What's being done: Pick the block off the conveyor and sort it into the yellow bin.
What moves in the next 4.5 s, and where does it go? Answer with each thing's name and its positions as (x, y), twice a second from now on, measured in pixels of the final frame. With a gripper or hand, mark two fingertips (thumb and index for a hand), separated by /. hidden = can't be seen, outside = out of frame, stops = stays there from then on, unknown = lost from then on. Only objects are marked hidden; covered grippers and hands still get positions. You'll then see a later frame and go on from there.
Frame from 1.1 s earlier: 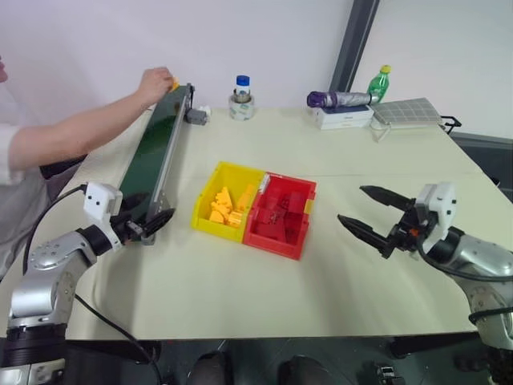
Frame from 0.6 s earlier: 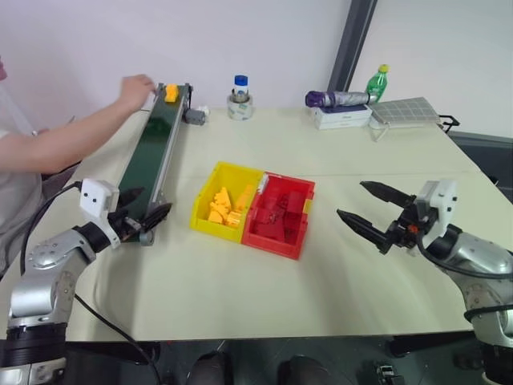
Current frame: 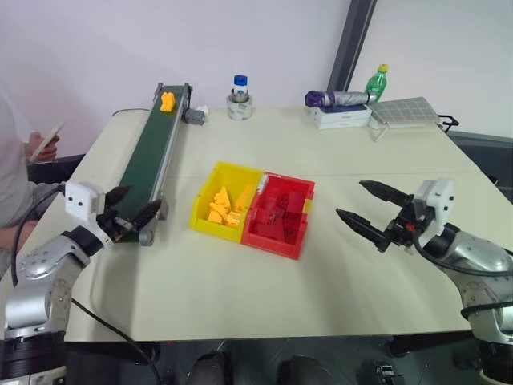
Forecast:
yellow toy block: (168, 102) (165, 110) (163, 119) (158, 129) (156, 140) (149, 152) (147, 155) (166, 153) (227, 181) (228, 191)
left gripper: (131, 186)/(161, 201) (84, 189)/(123, 193) (88, 190)/(125, 193) (95, 193)/(133, 197) (106, 176)/(143, 182) (120, 147)/(152, 150) (133, 149)/(158, 151) (158, 145)/(179, 148) (219, 164)/(238, 172) (181, 168)/(206, 180)
right gripper: (359, 182)/(336, 209) (354, 185)/(331, 212) (350, 187)/(328, 214) (350, 187)/(328, 214) (348, 187)/(327, 215) (345, 190)/(323, 218) (345, 192)/(323, 220) (346, 192)/(324, 220) (348, 191)/(324, 219) (351, 189)/(327, 217)
human hand on the right: (36, 223)/(45, 229) (32, 227)/(42, 233) (31, 215)/(42, 221) (33, 208)/(45, 214) (38, 210)/(49, 216) (37, 214)/(43, 222) (34, 208)/(37, 221) (24, 211)/(34, 223) (27, 214)/(37, 222) (46, 201)/(53, 206)
human hand on the left: (37, 133)/(59, 138) (39, 142)/(54, 156) (51, 144)/(56, 160) (50, 145)/(55, 163) (41, 148)/(48, 164) (17, 144)/(22, 163) (16, 149)/(23, 166) (21, 153)/(28, 166) (12, 149)/(19, 165) (21, 142)/(34, 155)

